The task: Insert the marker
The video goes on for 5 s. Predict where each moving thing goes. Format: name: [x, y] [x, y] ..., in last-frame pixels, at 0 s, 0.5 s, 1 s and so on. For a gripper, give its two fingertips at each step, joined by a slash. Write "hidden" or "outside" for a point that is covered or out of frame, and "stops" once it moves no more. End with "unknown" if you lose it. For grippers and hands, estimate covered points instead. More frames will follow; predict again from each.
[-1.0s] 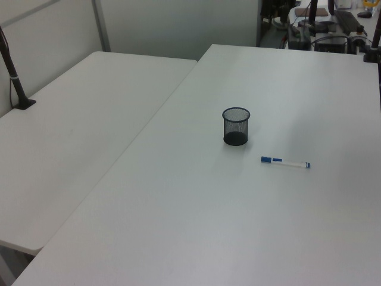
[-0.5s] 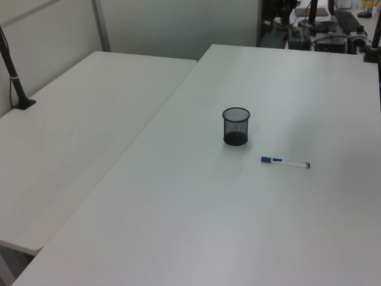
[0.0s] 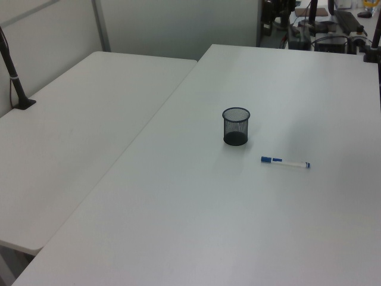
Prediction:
white marker with blue cap: [286, 163] [286, 163] [286, 163] [286, 163] [286, 163] [286, 163] [286, 163] [286, 163] [286, 159] [287, 139] [274, 108]
black two-finger gripper: [267, 29]/[277, 23] [265, 42]/[279, 32] [267, 78]/[278, 65] [281, 94]/[284, 81] [275, 124]/[278, 110] [271, 152]/[274, 139] [268, 165]/[272, 153] [268, 164]/[270, 158] [269, 160]/[270, 156] [270, 139]/[271, 136] [257, 105]/[259, 102]

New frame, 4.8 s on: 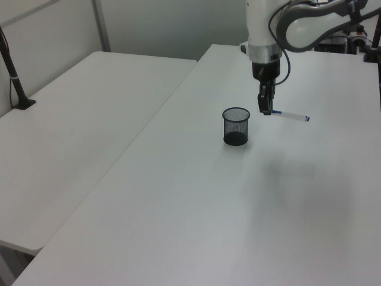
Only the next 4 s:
white marker with blue cap: [285, 114] [257, 99] [234, 93] [224, 98] [229, 111] [235, 119] stops
black two-finger gripper: [267, 113]/[268, 110] [241, 92]/[243, 89] [220, 84]/[223, 81] [212, 88]/[215, 85] [216, 101]/[219, 98] [218, 111]/[227, 104] [239, 100]/[249, 91] [271, 70]/[279, 58] [283, 46]/[292, 36]

